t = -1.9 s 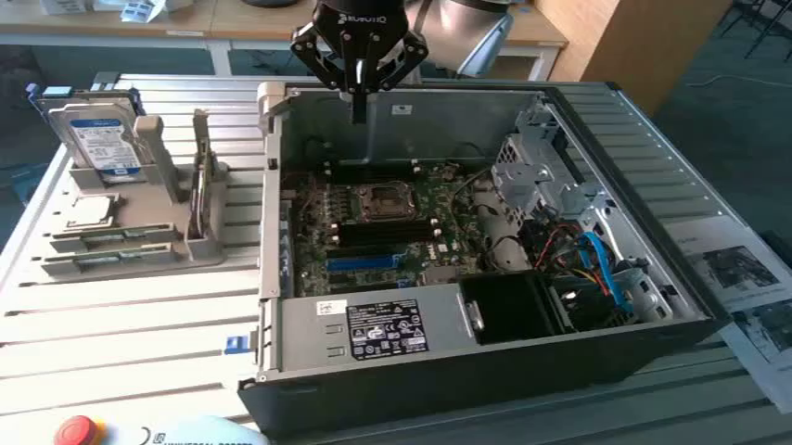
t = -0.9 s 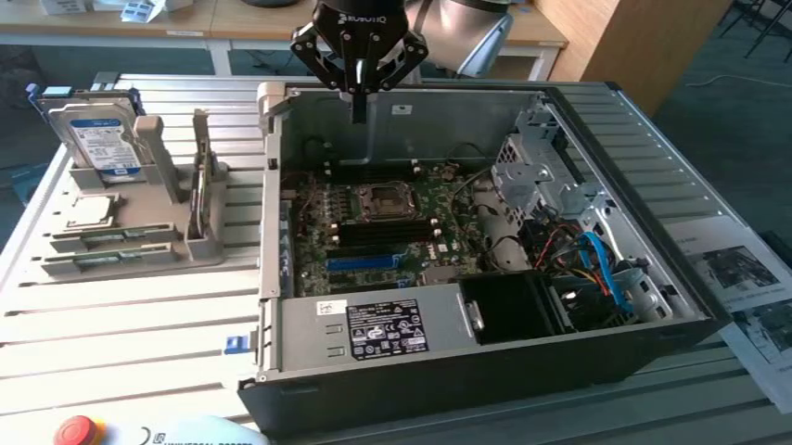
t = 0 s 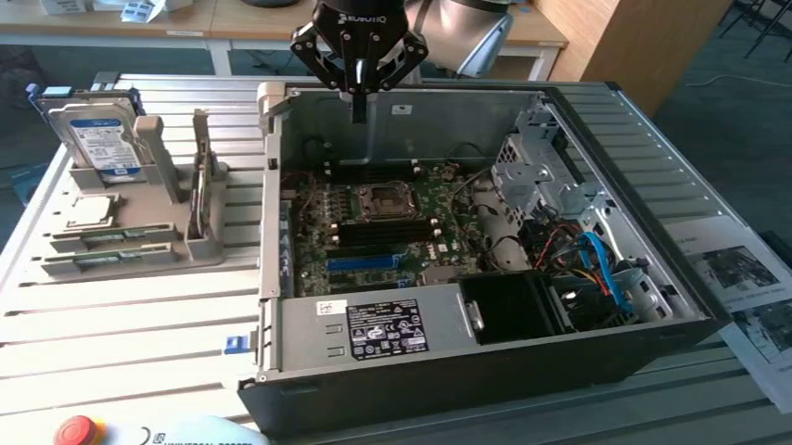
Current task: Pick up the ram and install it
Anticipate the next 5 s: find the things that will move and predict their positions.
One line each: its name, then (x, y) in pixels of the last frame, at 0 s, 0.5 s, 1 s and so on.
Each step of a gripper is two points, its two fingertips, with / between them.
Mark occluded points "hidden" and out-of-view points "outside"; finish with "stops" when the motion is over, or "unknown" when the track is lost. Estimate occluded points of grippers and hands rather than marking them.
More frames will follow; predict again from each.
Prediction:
gripper: (356, 120)/(355, 120) (355, 120)/(355, 120) (347, 121)/(347, 121) (334, 121)/(334, 121) (320, 121)/(319, 121) (304, 121)/(304, 121) (289, 122)/(289, 122) (273, 122)/(273, 122) (256, 122)/(255, 122) (238, 123)/(238, 123) (221, 123)/(220, 123)

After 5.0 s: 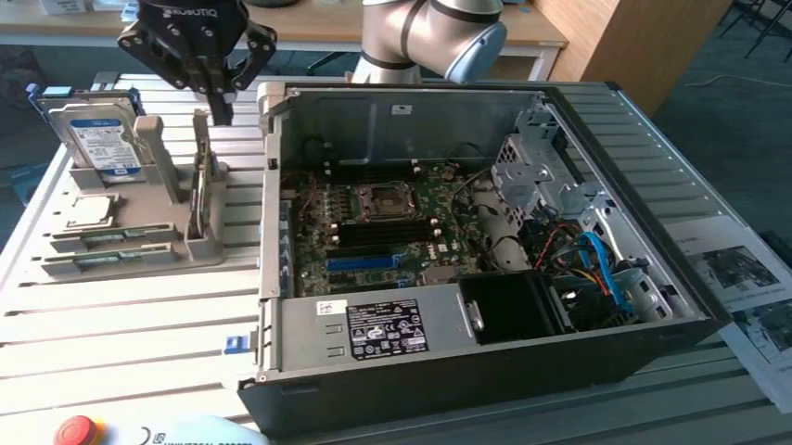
gripper: (221, 123)/(220, 123) (202, 124)/(202, 124) (184, 124)/(184, 124) (166, 125)/(166, 125) (150, 125)/(150, 125) (137, 125)/(137, 125) (137, 125)/(137, 125) (130, 125)/(130, 125) (122, 126)/(121, 126) (120, 126)/(120, 126) (106, 126)/(106, 126)

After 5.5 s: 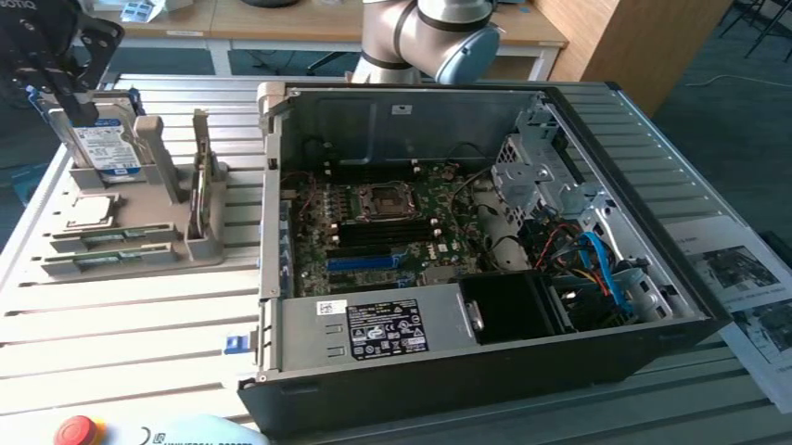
gripper: (88, 126)/(88, 126) (72, 127)/(72, 127) (62, 127)/(62, 127) (62, 127)/(61, 127) (63, 123)/(63, 123) (66, 117)/(65, 117) (66, 115)/(66, 115) (64, 115)/(64, 115) (59, 115)/(59, 115) stops

